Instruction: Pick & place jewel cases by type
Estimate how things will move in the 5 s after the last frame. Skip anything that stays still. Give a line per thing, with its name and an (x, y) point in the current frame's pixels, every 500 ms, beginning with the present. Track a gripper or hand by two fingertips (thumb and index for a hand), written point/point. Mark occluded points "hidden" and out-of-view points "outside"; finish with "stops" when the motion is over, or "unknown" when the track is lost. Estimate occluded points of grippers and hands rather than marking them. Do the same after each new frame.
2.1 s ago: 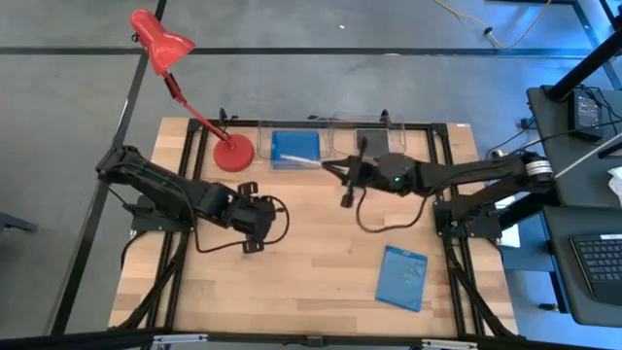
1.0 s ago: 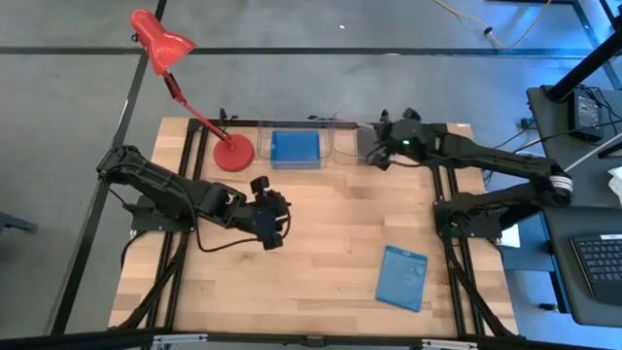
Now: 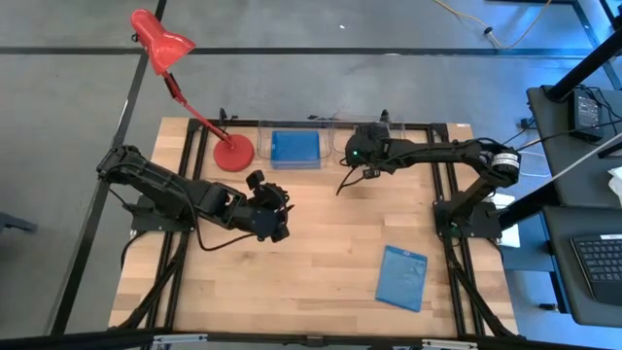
robot's left gripper: (288, 193)/(293, 205) (288, 193)/(293, 205) (288, 193)/(293, 205) (289, 194)/(294, 205) (325, 220)/(326, 232) (357, 244)/(356, 255) (361, 265)/(361, 275) (363, 262)/(363, 272) (362, 263)/(362, 273) stops
robot's right gripper: (362, 147)/(361, 144) (362, 150)/(362, 144) (362, 152)/(362, 143) (357, 154)/(363, 143) (362, 208)/(367, 200) (383, 245)/(390, 238) (407, 270)/(415, 264) (420, 285)/(431, 277) (416, 283)/(430, 276) (411, 282)/(425, 275) (399, 284)/(411, 277)

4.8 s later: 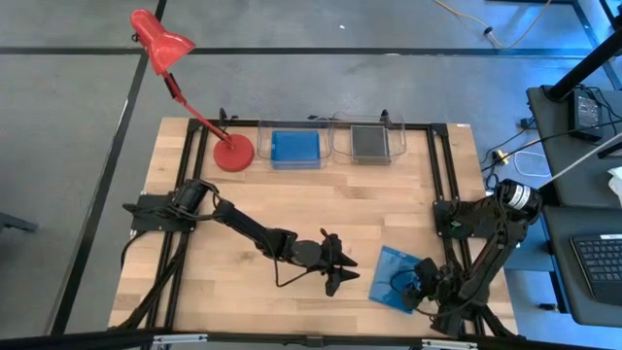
blue disc case: (397, 279) (382, 278) (373, 277) (365, 275) (357, 274) stops
robot's left gripper: (358, 266)/(359, 276) (353, 273)/(354, 283) (328, 277)/(329, 288) (327, 281)/(329, 291) (325, 288)/(327, 297) (324, 289)/(329, 295) (330, 285)/(336, 290) (333, 281)/(339, 285) (333, 281)/(339, 286) (333, 281)/(339, 286) (333, 276)/(340, 279)
robot's right gripper: (404, 285)/(416, 278) (390, 286)/(401, 277) (368, 281)/(376, 268) (356, 276)/(363, 262) (342, 280)/(344, 264) (341, 277)/(343, 260) (359, 292)/(360, 276) (380, 299)/(383, 283) (372, 322)/(363, 305) (386, 299)/(371, 287) (374, 268)/(373, 262)

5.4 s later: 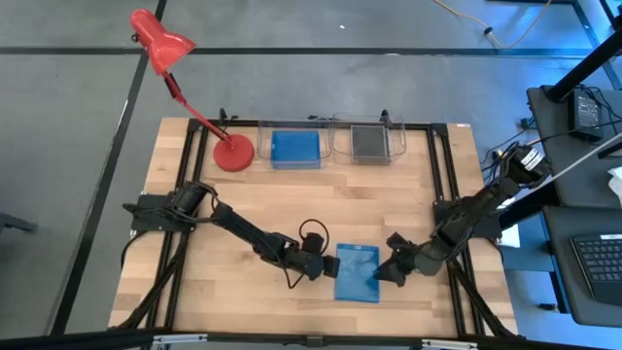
robot's left gripper: (331, 266)/(338, 268) (331, 270)/(337, 271) (335, 269)/(341, 271) (332, 267)/(342, 269) (331, 269)/(342, 269) (331, 269)/(341, 269) (330, 269)/(341, 271) (331, 271)/(341, 272) (337, 274)/(346, 276) (339, 275)/(343, 276) (343, 273)/(343, 273)
robot's right gripper: (373, 278)/(377, 271) (379, 278)/(385, 271) (384, 284)/(390, 276) (382, 286)/(388, 278) (382, 284)/(387, 276) (381, 277)/(388, 270) (374, 281)/(381, 274) (369, 281)/(376, 275) (363, 285)/(370, 278) stops

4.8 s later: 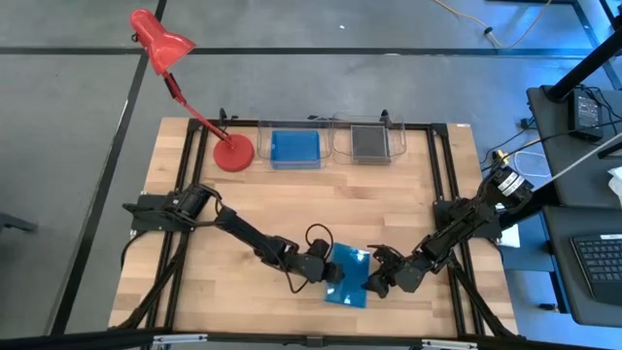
blue disc case: (347, 275) (353, 264) (359, 240) (340, 205) (318, 169) (309, 151) (304, 145) (297, 142) stops
robot's left gripper: (342, 274)/(343, 274) (349, 266)/(350, 266) (360, 243)/(360, 243) (344, 187)/(345, 188) (315, 161)/(316, 162) (303, 162)/(304, 162) (303, 144)/(303, 144) (294, 142)/(294, 141) (292, 140)/(292, 139) (292, 140)/(292, 139) (293, 146)/(296, 140)
robot's right gripper: (361, 284)/(368, 277) (371, 270)/(378, 261) (384, 237)/(392, 230) (375, 216)/(382, 208) (372, 190)/(381, 180) (384, 172)/(391, 158) (386, 184)/(390, 169) stops

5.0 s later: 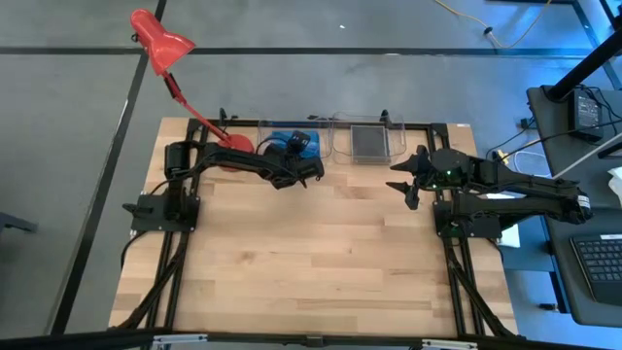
robot's left gripper: (293, 146)/(296, 140) (297, 152)/(301, 144) (291, 156)/(296, 149) (302, 187)/(310, 185) (348, 189)/(352, 194) (312, 169)/(309, 178) (254, 185)/(249, 195) (243, 195)/(237, 204) (240, 197)/(234, 206) (246, 201)/(241, 210) (242, 201)/(236, 210)
robot's right gripper: (386, 183)/(390, 169) (386, 183)/(390, 169) (386, 184)/(390, 169) (386, 187)/(389, 172) (387, 194)/(387, 179) (423, 191)/(419, 175) (431, 198)/(426, 181) (426, 199)/(420, 182) (406, 208)/(398, 192) (402, 210)/(394, 194) (396, 211)/(390, 195)

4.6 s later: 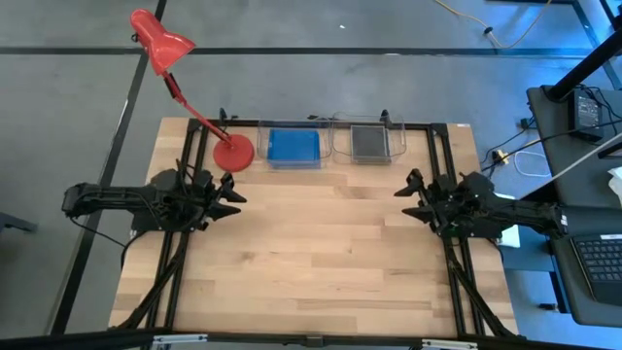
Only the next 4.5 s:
human hand: outside outside outside outside outside outside outside outside (608, 305)/(599, 300) (604, 301)/(589, 292)
robot's left gripper: (247, 203)/(242, 210) (236, 207)/(229, 216) (236, 197)/(230, 207) (243, 189)/(240, 198) stops
robot's right gripper: (402, 210)/(394, 195) (398, 213)/(391, 198) (397, 214)/(390, 199) (389, 196)/(389, 181) stops

